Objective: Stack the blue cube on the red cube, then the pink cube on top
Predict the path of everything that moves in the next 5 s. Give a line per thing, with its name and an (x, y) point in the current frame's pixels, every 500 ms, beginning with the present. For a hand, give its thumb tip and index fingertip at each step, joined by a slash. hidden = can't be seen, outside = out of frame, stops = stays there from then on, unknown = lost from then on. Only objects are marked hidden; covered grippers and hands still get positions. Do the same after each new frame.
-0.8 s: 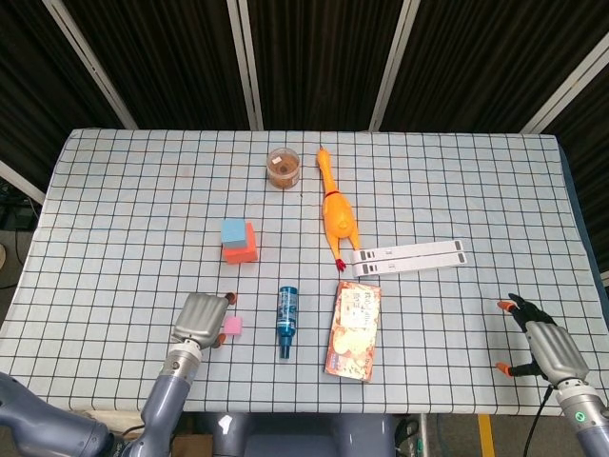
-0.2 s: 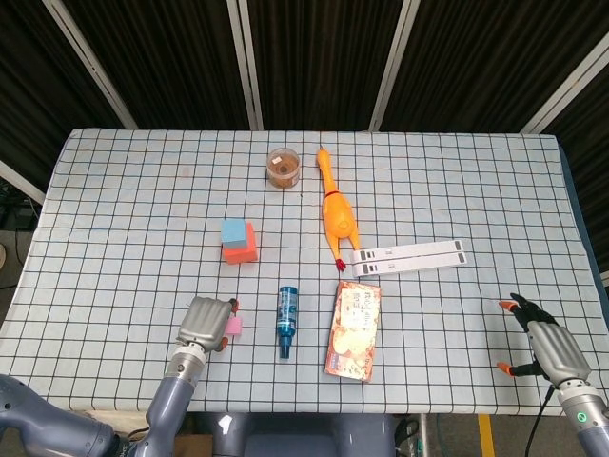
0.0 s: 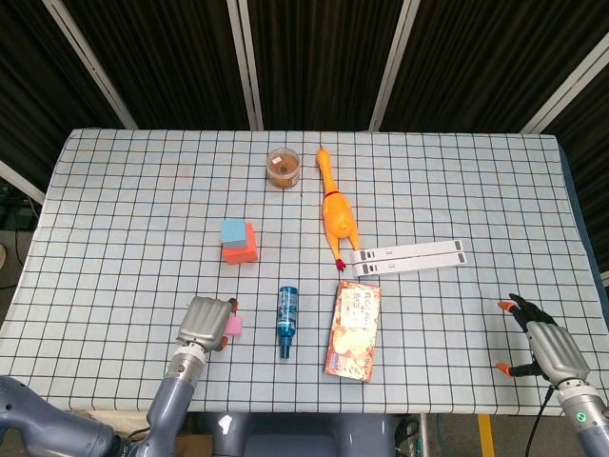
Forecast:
pink cube: (232, 326) (232, 326) (231, 327) (231, 321) (220, 274) (206, 226) (212, 219) (210, 220) (216, 222) (227, 227) (226, 227)
left robot hand: (225, 340)/(235, 308) (230, 340)/(239, 312) (229, 338)/(237, 313) (229, 332)/(237, 308) (215, 287)/(220, 260) (205, 239)/(204, 209) (210, 231)/(212, 205) (208, 231)/(212, 206) (214, 232)/(218, 208) (225, 236)/(229, 213) (224, 236)/(228, 213)

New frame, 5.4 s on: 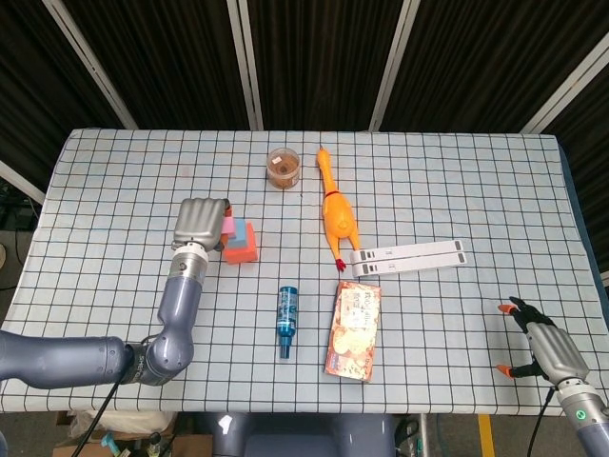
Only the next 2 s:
left robot hand: (224, 236)/(227, 213) (224, 236)/(228, 212) (225, 235)/(228, 211) (226, 237)/(232, 208) (213, 235)/(220, 199)

